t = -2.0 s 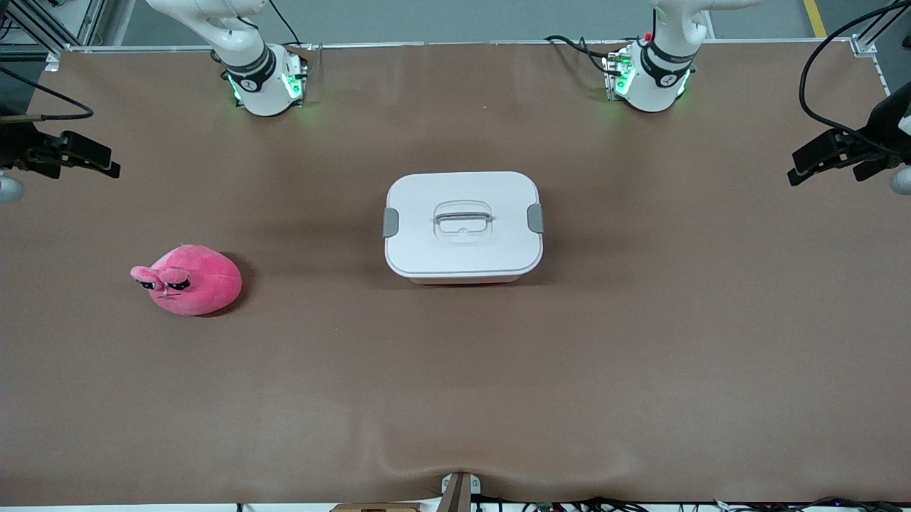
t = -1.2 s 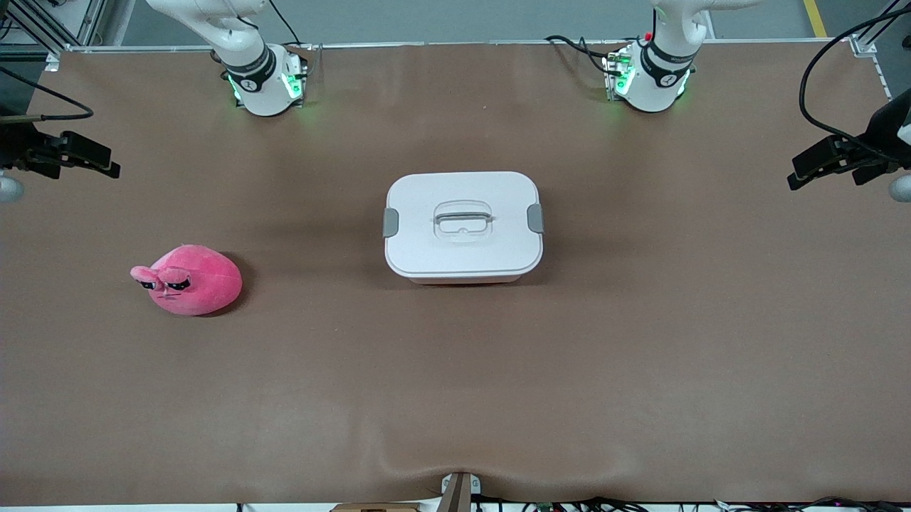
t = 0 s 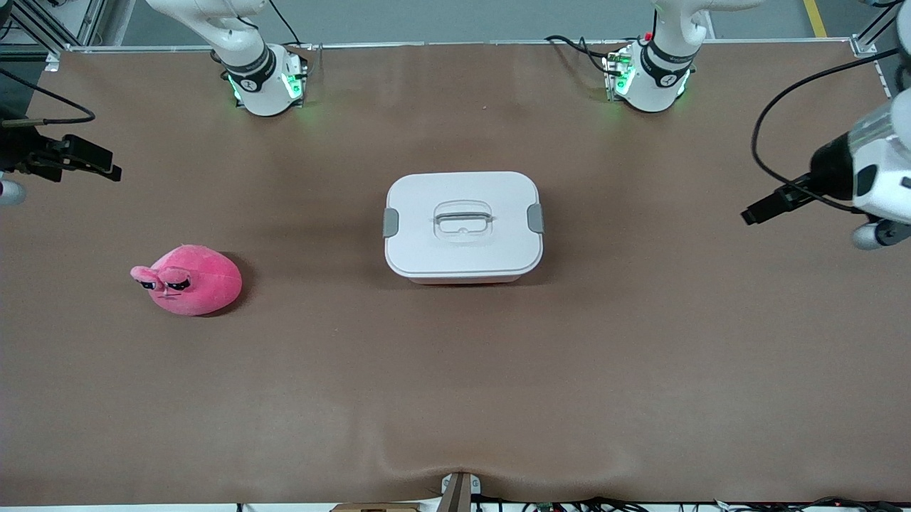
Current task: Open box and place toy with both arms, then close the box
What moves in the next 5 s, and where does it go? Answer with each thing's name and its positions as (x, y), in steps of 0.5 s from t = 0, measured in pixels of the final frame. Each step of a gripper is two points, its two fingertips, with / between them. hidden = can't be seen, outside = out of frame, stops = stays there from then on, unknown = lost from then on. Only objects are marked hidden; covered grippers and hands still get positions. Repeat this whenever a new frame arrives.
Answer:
robot's left gripper: (744, 220)/(789, 196) (682, 226)/(720, 194) (648, 231)/(681, 193) (615, 233)/(643, 192) (576, 232)/(599, 190) (540, 238)/(558, 195) (507, 237)/(519, 194) (489, 233)/(494, 190) (470, 235)/(470, 194) (464, 236)/(462, 197) (464, 235)/(460, 201)
robot's right gripper: (63, 176)/(118, 175) (66, 181)/(121, 180) (85, 207)/(137, 206) (102, 247)/(150, 239) (109, 267)/(154, 245) (121, 288)/(162, 259) (143, 295)/(180, 265) (158, 289)/(191, 260) (173, 279)/(189, 264) (166, 284)/(172, 278) (159, 291)/(164, 286)

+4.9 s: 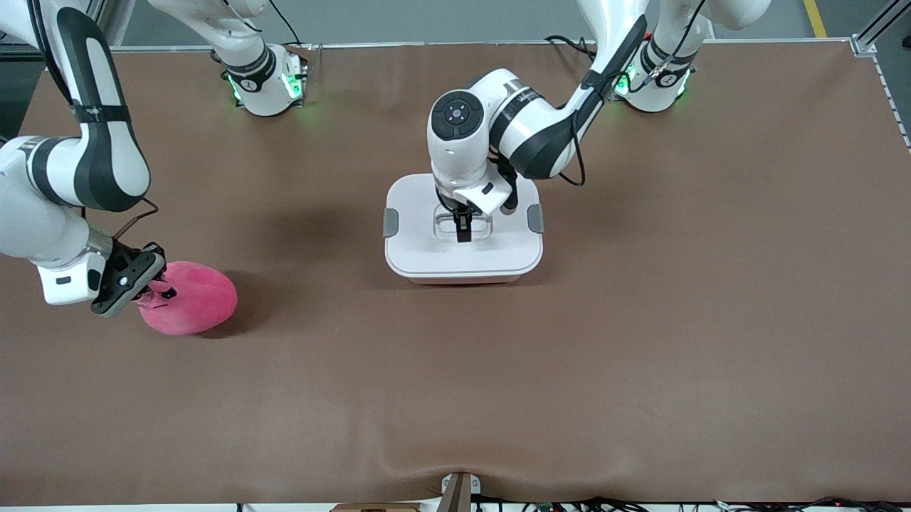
pink plush toy: (186, 297) (186, 300) (186, 302) (186, 301) (185, 300) (192, 304) (209, 311) (254, 306) (308, 276) (352, 239) (384, 225)
white box lid with grey handle: (463, 225) (463, 225) (463, 223) (464, 218) (467, 211) (476, 217) (498, 228) (534, 246) (577, 264) (619, 278) (642, 286)
robot's left gripper: (463, 235)/(460, 199) (464, 233)/(460, 202) (463, 221)/(462, 209) (463, 217)/(463, 214) (466, 206)/(466, 203) (472, 205)/(472, 202) (499, 220)/(499, 217) (537, 238)/(536, 235) (581, 260)/(580, 257) (629, 275)/(629, 271) (650, 283)/(651, 279)
robot's right gripper: (160, 290)/(164, 285) (156, 294)/(160, 289) (156, 293)/(161, 288) (156, 292)/(161, 287) (156, 292)/(160, 287) (155, 295)/(159, 290) (187, 300)/(189, 294) (242, 292)/(242, 286) (315, 249)/(311, 245) (363, 201)/(359, 197) (397, 196)/(392, 192)

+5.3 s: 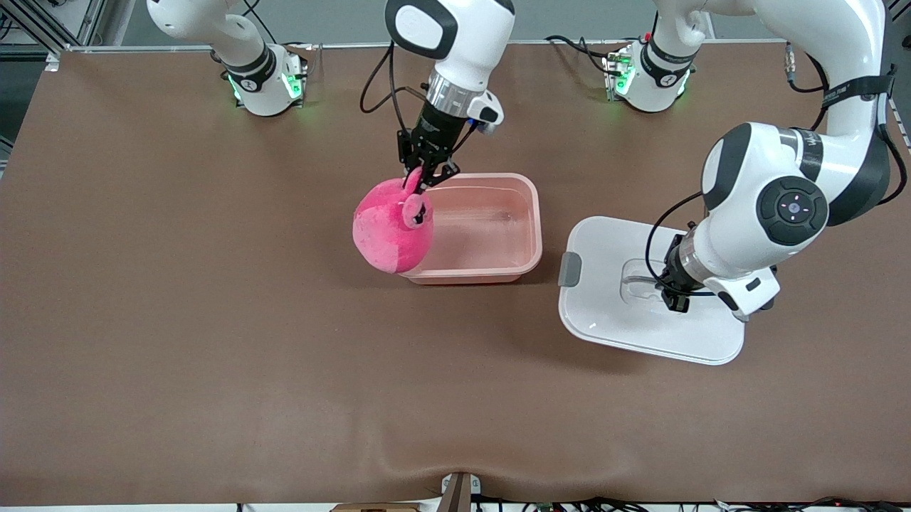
pink plush toy: (393, 225) (466, 218) (481, 232) (477, 225) (476, 223) (477, 223) (477, 223) (477, 223) hidden hidden hidden
white box lid with grey handle: (652, 290) (655, 293) (654, 293) (651, 293) (634, 287) (614, 280) (585, 269) (553, 255) (529, 241) (507, 232) (486, 225)
robot's left gripper: (661, 287)/(661, 284) (664, 290)/(664, 286) (662, 290)/(662, 286) (661, 290)/(661, 286) (659, 290)/(660, 286) (638, 283)/(639, 279) (592, 265)/(592, 261) (560, 249)/(560, 246) (533, 235)/(533, 232) (505, 225)/(505, 222) (487, 218)/(487, 215)
robot's right gripper: (415, 194)/(408, 188) (449, 191)/(420, 164) (411, 213)/(390, 178) (393, 225)/(377, 187) (348, 247)/(343, 205) (251, 284)/(273, 241) (135, 310)/(180, 279) (91, 308)/(142, 294) (132, 319)/(176, 315) (150, 304)/(192, 301) (155, 247)/(196, 242)

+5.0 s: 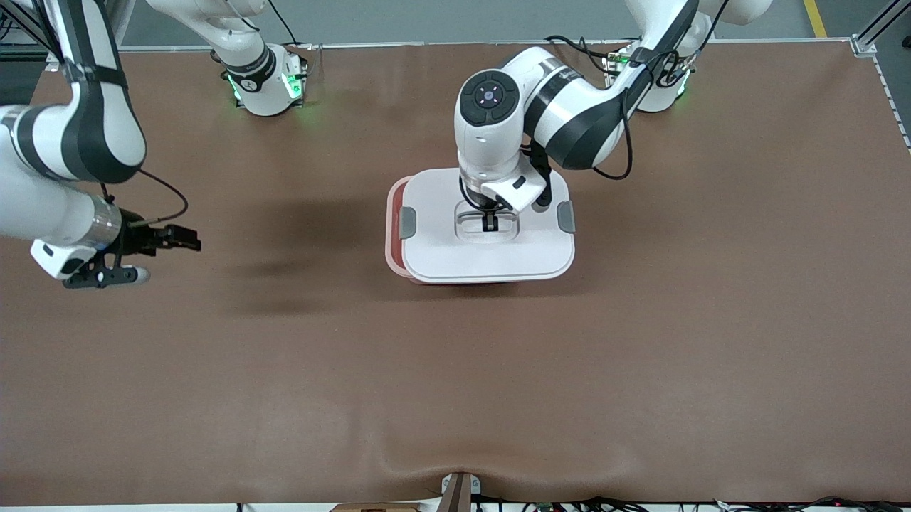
white box lid with grey handle: (487, 225) (476, 224) (468, 223) stops
robot's left gripper: (487, 218)/(487, 215) (476, 217)/(476, 214) (469, 217)/(469, 214) stops
robot's right gripper: (155, 249)/(197, 244) (125, 215)/(172, 208) (75, 204)/(128, 196) (67, 194)/(122, 186) (52, 192)/(107, 186) (53, 199)/(109, 197) (64, 201)/(121, 198) stops

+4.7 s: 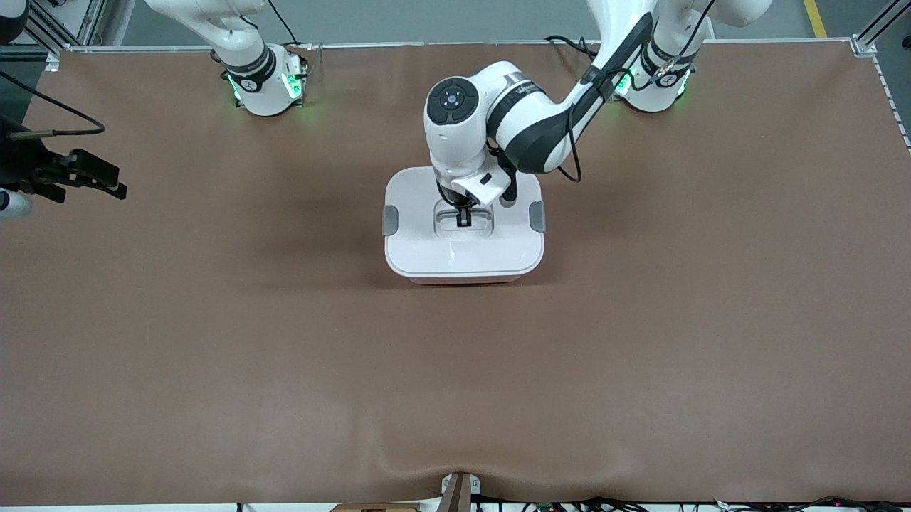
robot's left gripper: (464, 216)/(464, 214) (465, 217)/(464, 214) (463, 218)/(463, 215) (463, 218)/(463, 215) (463, 218)/(462, 215) (463, 219)/(462, 216) (462, 221)/(461, 212) (468, 223)/(465, 188) (507, 246)/(508, 203) (558, 275)/(566, 230) (639, 297)/(658, 254)

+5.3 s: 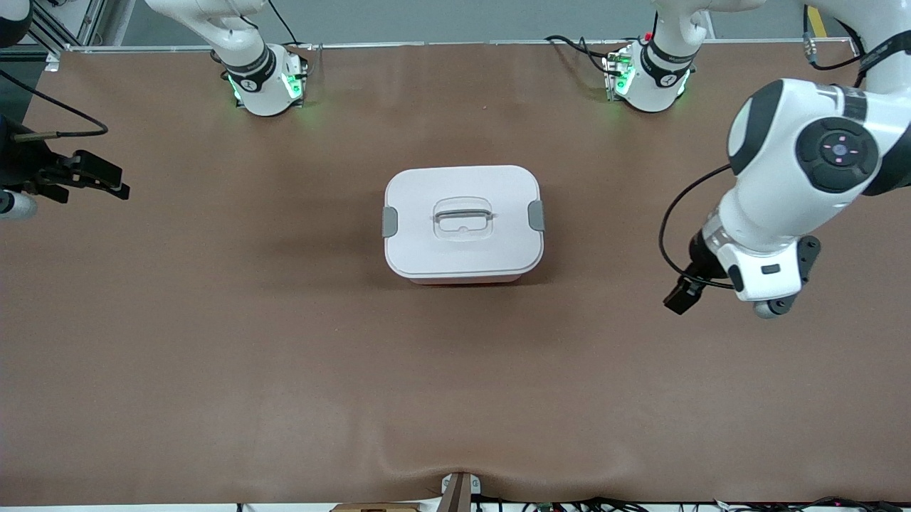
robot's left gripper: (671, 304)/(695, 263) (716, 300)/(751, 267) (759, 247)/(805, 222) (814, 188)/(868, 170) (829, 158)/(892, 153) (821, 160)/(884, 156) (820, 164)/(883, 159) (820, 165)/(882, 160) (818, 166)/(880, 161) (810, 165)/(873, 162) (809, 165)/(872, 162)

